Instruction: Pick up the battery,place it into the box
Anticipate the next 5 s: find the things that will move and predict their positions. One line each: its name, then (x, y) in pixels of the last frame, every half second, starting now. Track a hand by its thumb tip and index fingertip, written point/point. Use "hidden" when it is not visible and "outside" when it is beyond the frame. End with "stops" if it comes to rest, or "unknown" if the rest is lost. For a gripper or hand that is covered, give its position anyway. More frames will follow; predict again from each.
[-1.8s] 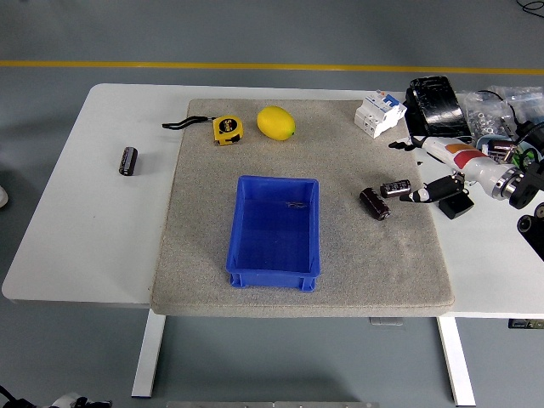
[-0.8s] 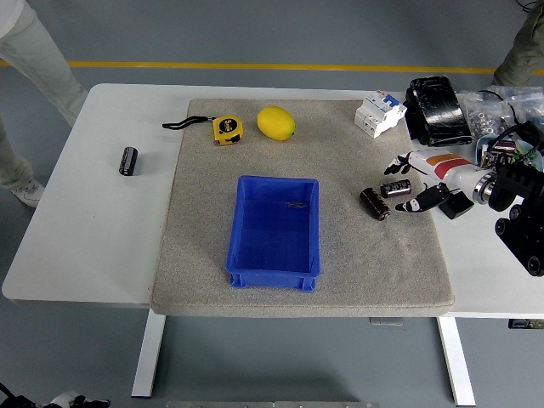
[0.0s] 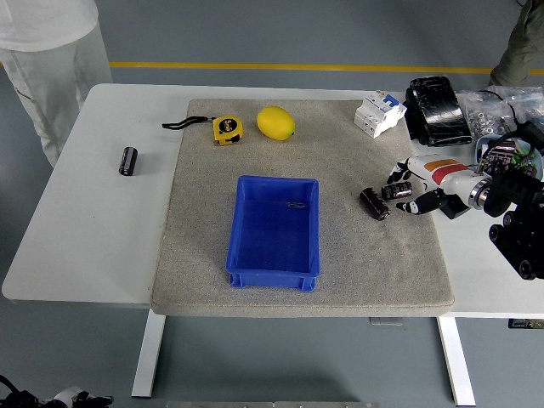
black cylindrical battery: (397, 191) (398, 194) (398, 195) (399, 195) (405, 193) (406, 183) (405, 191) (409, 190) (402, 173) (366, 165) (327, 162)
right robot hand: (397, 206)/(388, 182) (397, 205)/(388, 187) (399, 207)/(387, 190) (400, 207)/(388, 190) (402, 202)/(395, 186) (405, 193)/(398, 176) (405, 201)/(395, 186) (409, 199)/(400, 184) (401, 184)/(393, 167) (365, 177)/(354, 160) (326, 175)/(313, 157)

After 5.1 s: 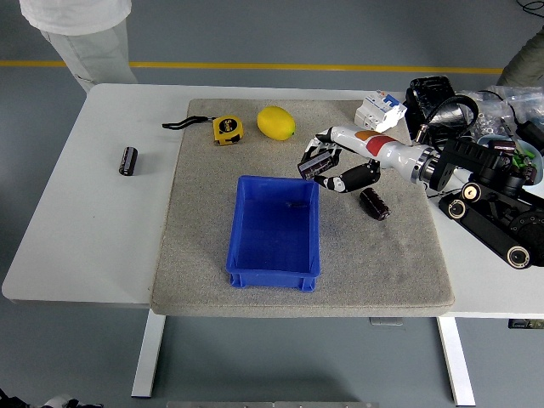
black cylindrical battery: (316, 166) (287, 197) (292, 234) (278, 225) (276, 225) (289, 226) (287, 226) (278, 225) (284, 226) (286, 226) (282, 225)
dark brown cylindrical battery: (375, 204) (375, 204) (375, 204) (375, 204) (375, 204) (375, 204) (375, 204) (376, 205) (378, 199) (369, 181) (330, 173)
right robot hand: (315, 178)/(302, 161) (292, 211)/(274, 191) (304, 226)/(280, 207) (310, 216)/(280, 181) (353, 214)/(324, 180) (378, 218)/(349, 181) (382, 219)/(357, 183) (382, 222)/(362, 189) (386, 216)/(365, 184) (379, 199)/(356, 166) (342, 191)/(314, 158)

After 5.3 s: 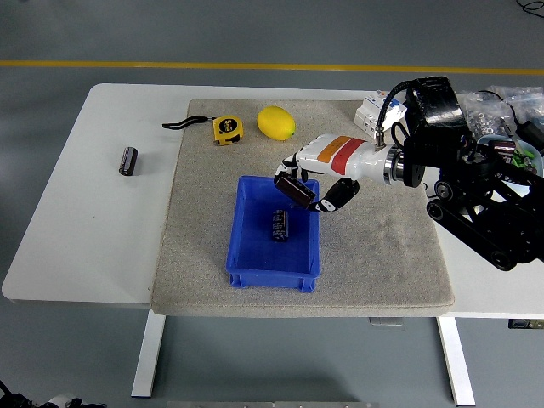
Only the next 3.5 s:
black cylindrical battery: (280, 225) (289, 226) (289, 225) (295, 224) (298, 224) (288, 224) (285, 224) (291, 224)
dark brown cylindrical battery: (295, 190) (292, 223) (264, 251) (279, 243) (273, 248) (277, 246) stops
right robot hand: (309, 207)/(277, 176) (313, 231)/(282, 194) (326, 208)/(288, 155) (378, 128)/(358, 65) (488, 75)/(478, 33) (535, 138)/(506, 116) (533, 166)/(498, 162) (536, 161)/(502, 156)

